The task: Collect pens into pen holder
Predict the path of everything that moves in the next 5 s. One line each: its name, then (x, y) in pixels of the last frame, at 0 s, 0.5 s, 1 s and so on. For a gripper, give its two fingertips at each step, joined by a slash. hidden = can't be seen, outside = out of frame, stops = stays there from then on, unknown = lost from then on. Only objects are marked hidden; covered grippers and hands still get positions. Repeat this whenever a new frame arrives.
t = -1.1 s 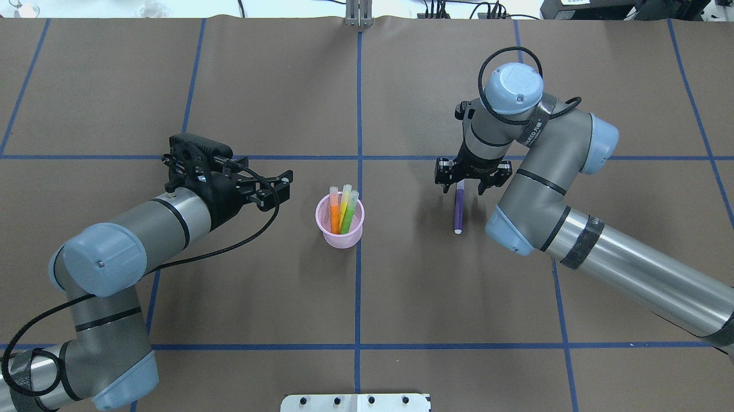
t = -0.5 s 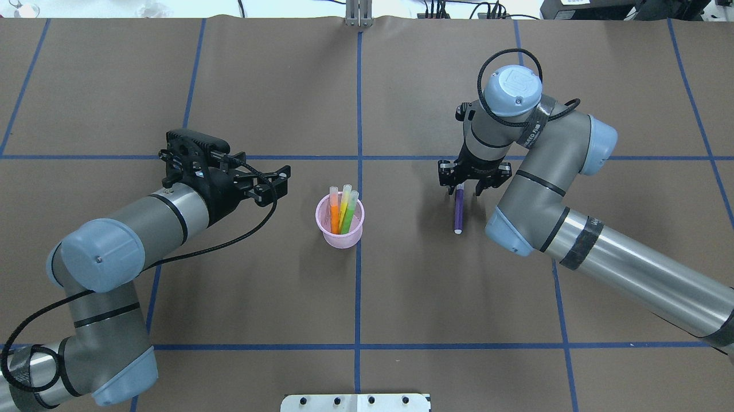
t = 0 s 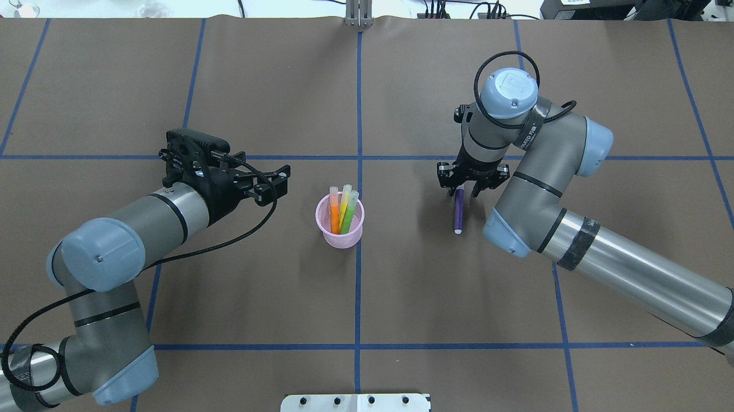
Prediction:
purple pen: (459, 207) (460, 203) (457, 182) (432, 130) (376, 114) (350, 147) (337, 170) (328, 189) (327, 201) (328, 210) (328, 213)
robot's left gripper: (247, 157)/(288, 170) (247, 157)/(288, 170) (242, 154)/(283, 167) (204, 141)/(244, 154) (188, 133)/(228, 145) (182, 137)/(222, 148) (181, 139)/(220, 150) (180, 140)/(219, 151) (176, 137)/(215, 148) (138, 112)/(178, 122) (41, 55)/(86, 74)
robot's right gripper: (451, 194)/(473, 195) (456, 194)/(466, 195) (452, 174)/(460, 174) (424, 112)/(432, 112) (370, 95)/(378, 94) (339, 130)/(347, 128) (328, 163)/(336, 160) (319, 176)/(326, 173) (303, 187)/(333, 175) (333, 171)/(378, 158) (495, 118)/(539, 116)

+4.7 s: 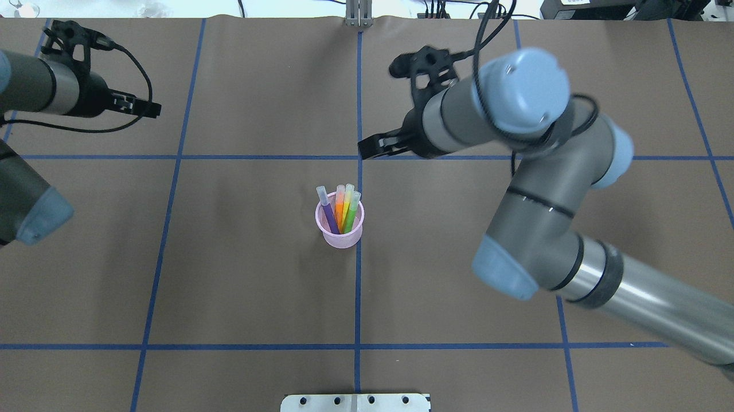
robot's left gripper: (114, 96)/(156, 109) (11, 44)/(56, 63) outside outside outside outside outside outside outside outside outside
robot's right gripper: (370, 153)/(416, 144) (547, 109)/(591, 107) (680, 106)/(725, 96) outside outside outside outside outside stops

